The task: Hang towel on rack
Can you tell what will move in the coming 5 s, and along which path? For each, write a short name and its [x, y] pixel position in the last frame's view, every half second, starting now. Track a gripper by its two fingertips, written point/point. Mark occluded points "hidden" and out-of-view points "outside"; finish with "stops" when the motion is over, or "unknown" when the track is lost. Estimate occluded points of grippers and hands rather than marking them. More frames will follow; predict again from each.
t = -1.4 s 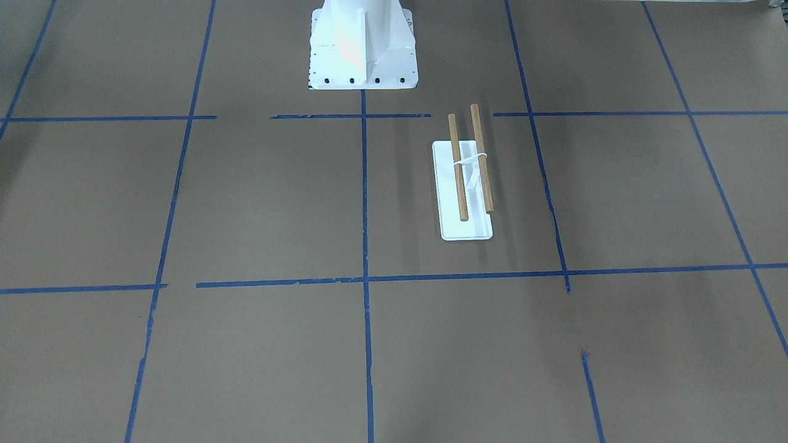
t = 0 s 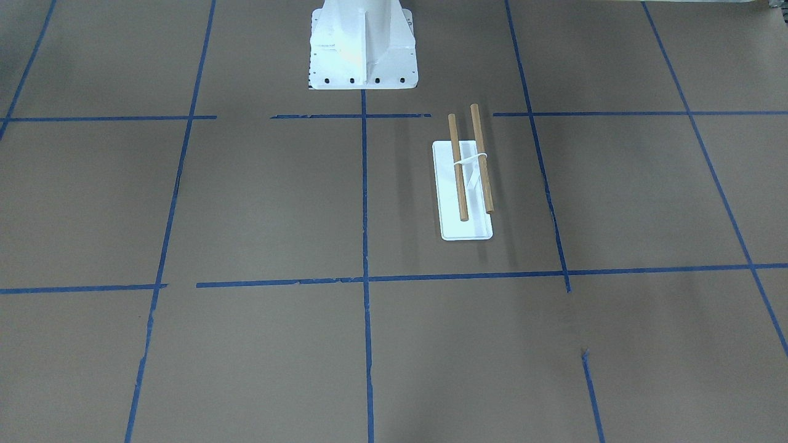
purple towel: hidden hidden hidden [22, 363] [131, 301] [246, 236] [360, 171] [377, 160] [377, 157] stops
robot's left gripper: outside outside outside outside outside/[780, 203] [673, 216]/[647, 202] [498, 198]/[478, 189] [427, 177]/[405, 170] [405, 172]/[382, 164] [406, 183]/[385, 175] [406, 189]/[388, 183]
robot's right gripper: outside outside outside outside [158, 283]/[152, 286] [300, 186]/[294, 189] [354, 139]/[349, 143] [361, 132]/[356, 136] [361, 130]/[357, 133] stops

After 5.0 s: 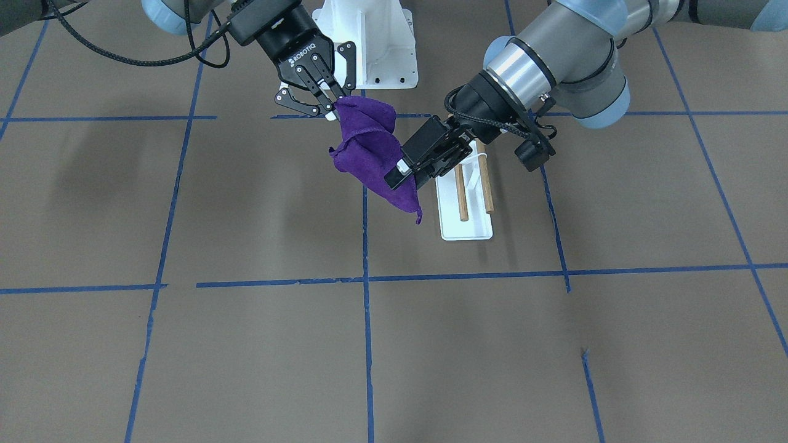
purple towel: [374, 154] [374, 154] [374, 155] [382, 176] [391, 202] [399, 178] [407, 148] [436, 144] [458, 150] [477, 157] [472, 164]
robot's left gripper: [406, 189]/[388, 183] [397, 191]/[393, 190] [397, 193]/[397, 192] [399, 193]/[399, 193] [397, 182]/[397, 182] [396, 127]/[395, 127] [412, 101]/[411, 101] [446, 96]/[445, 96] [490, 119]/[489, 119] [547, 140]/[546, 140] [565, 166]/[564, 166]
robot's right gripper: [358, 126]/[353, 129] [358, 126]/[354, 129] [358, 123]/[353, 127] [372, 99]/[334, 128] [348, 85]/[298, 124] [251, 114]/[195, 150] [154, 150]/[88, 177] [100, 173]/[27, 194] [84, 175]/[11, 194] [82, 177]/[9, 196] [79, 181]/[6, 200]

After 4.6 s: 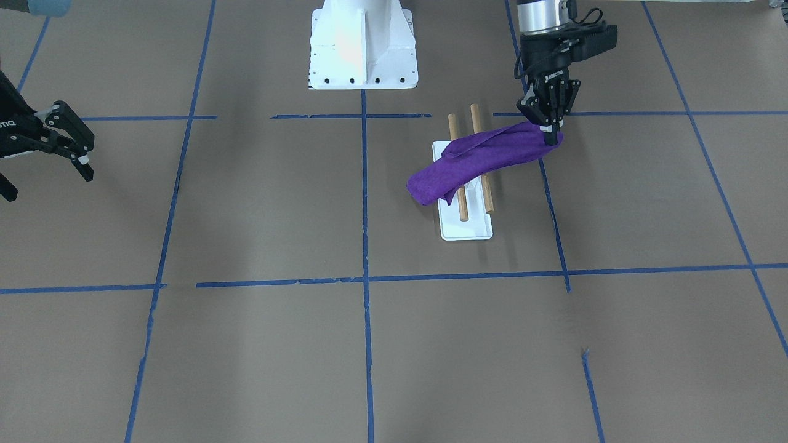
purple towel: [480, 159] [471, 165] [462, 171] stops
robot's left gripper: [552, 144]/[551, 144] [566, 168]/[564, 169] [586, 160]/[552, 178] [616, 165]/[569, 181] [684, 181]/[627, 187] [778, 191]/[716, 187] outside outside outside outside outside
robot's right gripper: [81, 178]/[8, 197] [76, 181]/[4, 200] [47, 183]/outside outside outside outside outside outside outside outside outside

